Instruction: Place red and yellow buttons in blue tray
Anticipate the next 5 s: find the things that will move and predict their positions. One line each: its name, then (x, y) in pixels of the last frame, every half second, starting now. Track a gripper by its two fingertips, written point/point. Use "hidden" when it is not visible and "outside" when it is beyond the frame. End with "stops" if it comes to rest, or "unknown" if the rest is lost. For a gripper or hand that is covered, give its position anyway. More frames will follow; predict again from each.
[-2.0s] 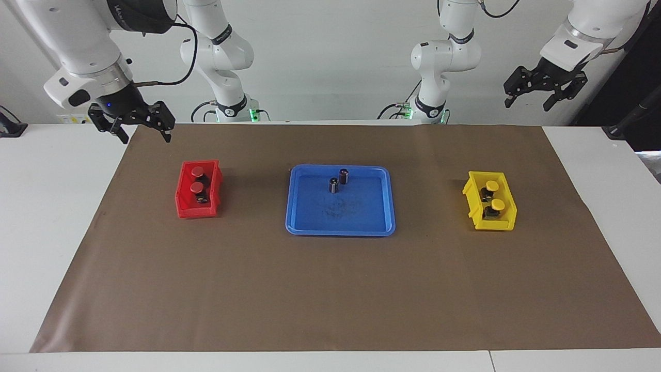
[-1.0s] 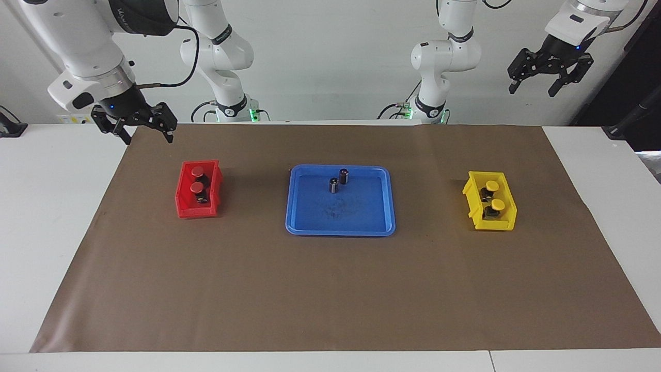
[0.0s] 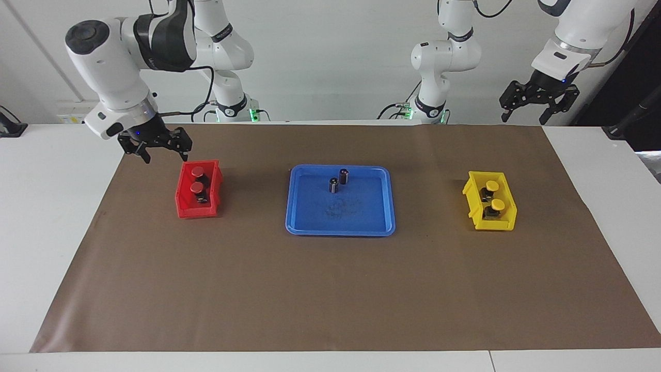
red button: (199, 192) (199, 192) (199, 192) (199, 192) (199, 192) (195, 187) (252, 188) (314, 192) (329, 202) (330, 207) (330, 208)
robot's left gripper: (507, 120)/(542, 122) (509, 111)/(545, 113) (514, 100)/(550, 101) (496, 135)/(529, 136) (484, 172)/(513, 172) (490, 182)/(512, 182) (489, 187)/(508, 187) stops
robot's right gripper: (150, 161)/(184, 160) (172, 179)/(198, 178) (183, 189)/(205, 187) (186, 192)/(206, 190) (192, 192)/(204, 190) (185, 187)/(199, 185) (246, 185)/(260, 185) (307, 190)/(320, 189) (323, 202)/(335, 202) (322, 206)/(336, 206) (304, 206)/(331, 205)

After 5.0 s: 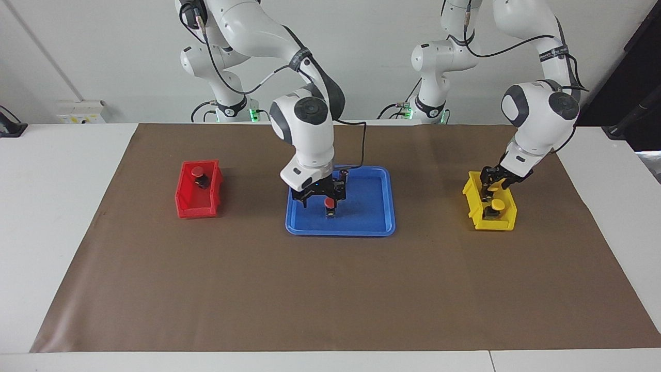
red button: (200, 177) (200, 177) (200, 177) (200, 177) (200, 177) (200, 177) (200, 177) (199, 178) (191, 174) (226, 177) (267, 187)
yellow button: (489, 190) (489, 190) (488, 184) (464, 175) (396, 178) (358, 194) (355, 202) stops
robot's left gripper: (486, 190)/(504, 188) (488, 190)/(499, 189) (490, 186)/(502, 185) (463, 173)/(476, 171) (387, 177)/(399, 175) (352, 193)/(364, 191) (351, 201)/(363, 200) (349, 205)/(361, 204) (349, 206)/(362, 205) (347, 205)/(367, 203) (379, 194)/(408, 188)
robot's right gripper: (307, 206)/(334, 206) (221, 176)/(249, 174) (178, 167)/(202, 164) (183, 174)/(206, 171) (189, 177)/(208, 174) (188, 177)/(207, 174) (189, 177)/(205, 174) (190, 177)/(202, 175) (181, 174)/(194, 171) (214, 174)/(229, 172) (259, 185)/(273, 184)

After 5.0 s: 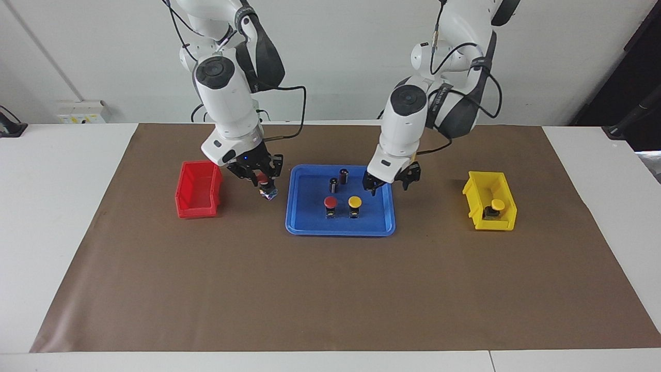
red button: (265, 186) (291, 197) (297, 202) (302, 209) stops
yellow button: (495, 209) (495, 209) (495, 209) (495, 209) (495, 209) (495, 209) (496, 209) (497, 209) (495, 193) (443, 181) (399, 193)
robot's left gripper: (374, 195)/(403, 189) (462, 194)/(494, 189) (491, 200)/(521, 196) (488, 205)/(511, 202) (491, 208)/(511, 205) (490, 208)/(510, 205) (489, 210)/(509, 207) (493, 211)/(505, 209) (502, 195)/(514, 193) (432, 180)/(444, 177) (395, 196)/(407, 194)
robot's right gripper: (257, 184)/(271, 184) (284, 197)/(298, 197) (294, 202)/(307, 199) (296, 212)/(308, 208) (296, 212)/(309, 207) (279, 205)/(308, 194) (200, 175)/(238, 171) (129, 134)/(167, 137) (124, 140)/(161, 143) stops

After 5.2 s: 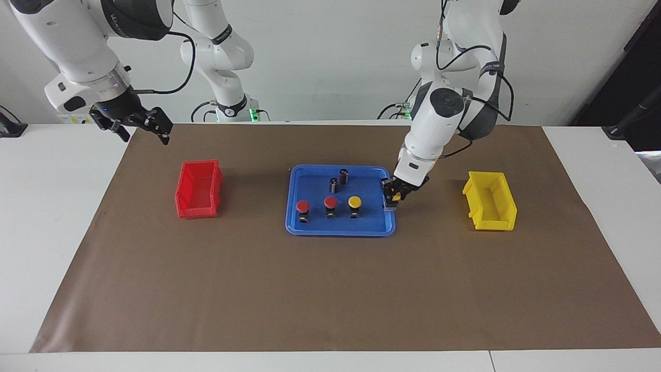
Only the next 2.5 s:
yellow button: (393, 200) (381, 205) (376, 206) stops
robot's left gripper: (389, 202)/(400, 200) (377, 209)/(388, 206) (373, 208)/(384, 206) (368, 208)/(387, 204) (389, 191)/(418, 185) (465, 161)/(497, 156)

